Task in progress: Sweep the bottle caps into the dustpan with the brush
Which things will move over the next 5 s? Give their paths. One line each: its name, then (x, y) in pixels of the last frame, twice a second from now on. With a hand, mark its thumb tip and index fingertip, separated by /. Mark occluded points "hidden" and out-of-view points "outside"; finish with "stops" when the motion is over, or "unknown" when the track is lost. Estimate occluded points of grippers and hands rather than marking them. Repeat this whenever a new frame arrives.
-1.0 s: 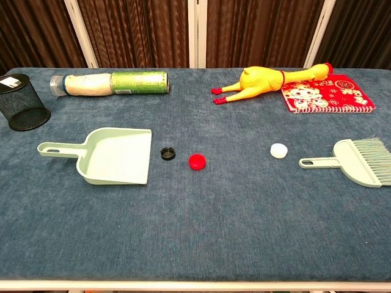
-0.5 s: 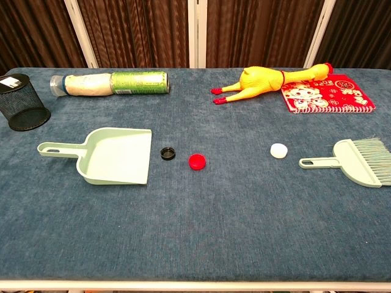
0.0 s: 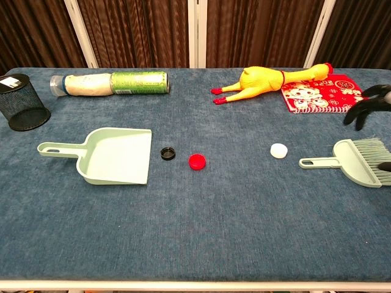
pale green dustpan: (108, 156) (108, 156) (108, 156) (108, 156) (108, 156) (108, 156) (108, 156) (108, 156) (108, 156) (114, 155) (126, 154)
pale green hand brush: (359, 162) (359, 162) (359, 163) (359, 163) (362, 149) (373, 87) (375, 86) (377, 96) (374, 106) (338, 123) (289, 133)
left robot hand: outside outside outside outside outside (12, 133)/(31, 104) (45, 151)/(63, 126) (60, 160)/(72, 141) (66, 158)/(74, 143) (73, 154)/(80, 141) (84, 152)/(91, 139)
right robot hand: (378, 166)/(358, 129) (338, 170)/(319, 147) (331, 172)/(316, 154) (328, 171)/(315, 157) (330, 152)/(319, 136) (345, 83)/(346, 68) (349, 79)/(353, 66) (351, 89)/(354, 76) (348, 96)/(351, 84) (314, 110)/(311, 95) (267, 121)/(260, 105)

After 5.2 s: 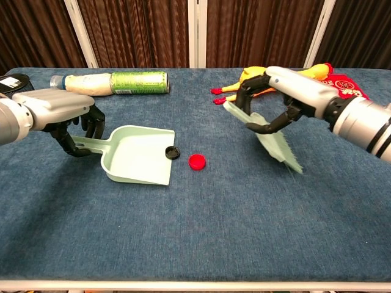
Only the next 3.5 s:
pale green dustpan: (131, 154) (148, 154) (167, 156) (179, 158) stops
pale green hand brush: (268, 136) (233, 141) (210, 141) (192, 135) (191, 121) (270, 124) (314, 141) (318, 150)
black bottle cap: (172, 153) (186, 153) (203, 152) hidden (196, 151) stops
red bottle cap: (197, 162) (197, 162) (203, 164) (197, 174) (194, 174) stops
white bottle cap: hidden hidden (218, 162) (200, 163) stops
left robot hand: (90, 151)/(97, 139) (107, 152)/(114, 139) (126, 152)/(133, 139) (137, 154)/(143, 141) (137, 151)/(144, 139) (120, 132)/(137, 101) (71, 101)/(89, 57) outside
right robot hand: (246, 125)/(239, 109) (213, 129)/(206, 112) (189, 126)/(184, 109) (172, 120)/(168, 101) (173, 104)/(169, 82) (248, 112)/(241, 94) (306, 136)/(293, 111) outside

